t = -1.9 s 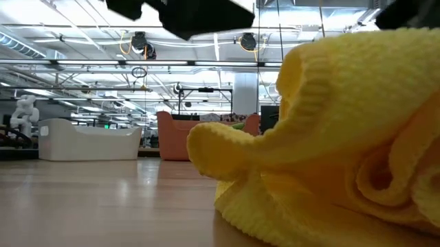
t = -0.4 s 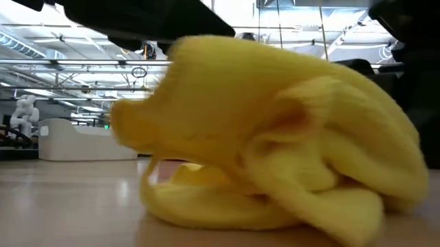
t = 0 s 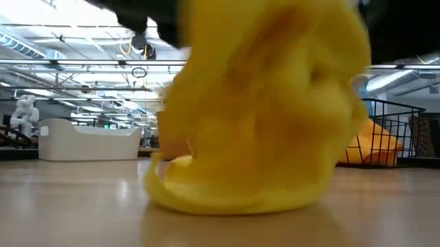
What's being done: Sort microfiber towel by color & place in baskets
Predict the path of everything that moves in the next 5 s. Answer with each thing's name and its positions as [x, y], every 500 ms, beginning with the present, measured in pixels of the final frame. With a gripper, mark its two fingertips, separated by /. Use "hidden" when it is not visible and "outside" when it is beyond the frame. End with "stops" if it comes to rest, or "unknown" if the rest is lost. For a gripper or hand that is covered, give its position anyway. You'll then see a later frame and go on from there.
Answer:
crumpled yellow towel: [265, 103] [237, 48] [221, 49] [190, 44] [158, 39] [102, 49] [84, 77] [87, 92] [86, 106] [82, 121] [81, 127]
robot's left gripper: [245, 38]/[239, 18] outside outside [222, 17]/[223, 17] [173, 14]/[174, 14] [106, 30]/[106, 30] [95, 59]/[95, 59] [99, 76]/[100, 79] [92, 88]/[93, 95] [97, 92]/[99, 98] [91, 113]/[91, 114]
robot's right gripper: [312, 78]/[311, 78] outside [248, 10]/[248, 10] [238, 17]/[238, 18] [236, 32]/[240, 34] [235, 42]/[241, 43] [238, 49]/[244, 50] [239, 53]/[244, 55] [240, 55]/[245, 56] [241, 58]/[246, 59] [241, 58]/[246, 59]

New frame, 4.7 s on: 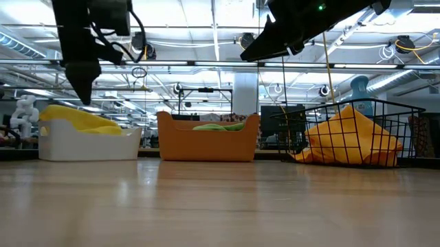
crumpled yellow towel: [81, 126] [82, 128] [82, 129] [83, 131] [84, 139] stops
robot's left gripper: [87, 101]/[87, 103] [90, 124]/[90, 124] [95, 109]/[95, 109] [84, 117]/[85, 117] [86, 136]/[87, 136] [105, 104]/[105, 104] [143, 86]/[143, 85] [152, 80]/[151, 80] [144, 103]/[143, 102] [148, 97]/[148, 96] [161, 85]/[160, 84]
robot's right gripper: [241, 58]/[246, 59] [242, 58]/[246, 59] [244, 63]/[249, 64] [244, 62]/[248, 63] [263, 68]/[264, 70] [332, 98]/[321, 99] outside outside outside outside outside

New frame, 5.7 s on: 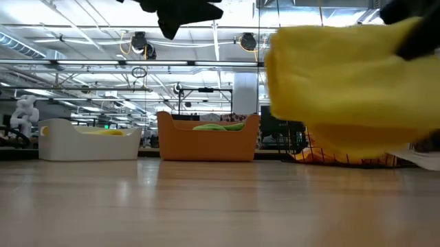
folded yellow towel: [361, 86] [313, 90] [265, 94] [228, 92] [195, 88] [125, 85] [94, 83] [88, 98] [92, 100] [94, 108] [91, 117]
robot's left gripper: [220, 13]/outside [225, 32]/[223, 10] [235, 72]/[236, 59] [233, 83]/[235, 80] [199, 74]/[199, 73] [120, 68]/[120, 67] [91, 68]/[92, 68] [87, 86]/[88, 86] [96, 78]/[97, 78] [94, 90]/[96, 89] [86, 106]/[91, 107]
robot's right gripper: [398, 60]/[396, 61] [323, 72]/[323, 72] [284, 74]/[284, 74] [272, 77]/[272, 76] [258, 73]/[258, 70] [251, 66]/[254, 64] [251, 65]/[254, 65] [252, 65]/[254, 65] [251, 64]/[253, 64] [247, 60]/[249, 60] [247, 60]/[249, 60]

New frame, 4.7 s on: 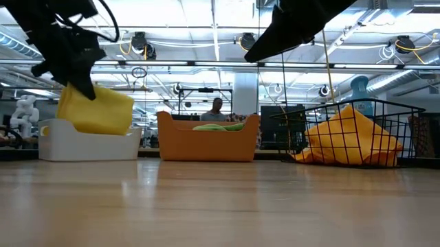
folded yellow towel: [94, 113] [89, 120] [86, 126] [85, 128] [85, 129] [86, 131] stops
robot's left gripper: [92, 96]/[95, 96] [85, 104]/[94, 106] [98, 91]/[109, 92] [102, 121]/[102, 122] [107, 120]/[108, 121] [76, 126]/[77, 126] [88, 120]/[89, 121] [100, 116]/[101, 116] [111, 81]/[112, 81] [141, 63]/[141, 62] [131, 58]/[131, 58]
robot's right gripper: [246, 60]/[249, 60] [247, 60]/[249, 61] [246, 60]/[249, 61] [247, 59]/[250, 61] [254, 68]/[255, 67] [254, 69]/[256, 68] [254, 67]/[256, 67] [268, 77]/[266, 74] [293, 62]/[286, 60] [322, 45]/[322, 45] [345, 54]/[344, 54]

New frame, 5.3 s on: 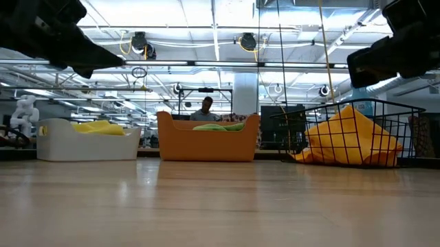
robot's left gripper: [122, 60]/[121, 60] [108, 65]/[107, 65] [98, 53]/[98, 53] [91, 46]/[91, 46] [88, 40]/[88, 40] [83, 37]/[83, 37] [81, 36]/[81, 36] [81, 23]/[81, 23] [87, 25]/[87, 25] [97, 44]/[97, 44] [102, 53]/[102, 53]
robot's right gripper: [355, 61]/[355, 61] [361, 72]/[361, 72] [380, 66]/[380, 66] [379, 64]/[379, 64] [387, 49]/[387, 49] [398, 36]/[398, 36] [397, 36]/[397, 36] [392, 37]/[392, 37] [392, 39]/[392, 39] [383, 42]/[383, 42] [363, 53]/[363, 53]

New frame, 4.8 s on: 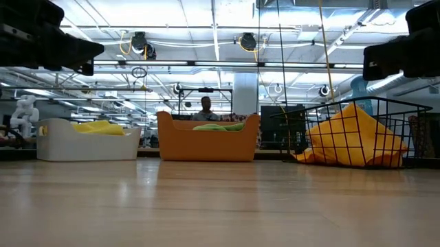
robot's left gripper: [101, 47]/[101, 47] [104, 56]/[104, 56] [104, 57]/[104, 57] [104, 58]/[104, 58] [105, 58]/[104, 58] [106, 59]/[104, 59] [107, 57]/[107, 56] [110, 59]/[110, 59] stops
robot's right gripper: [367, 52]/[367, 52] [357, 56]/[357, 56] stops

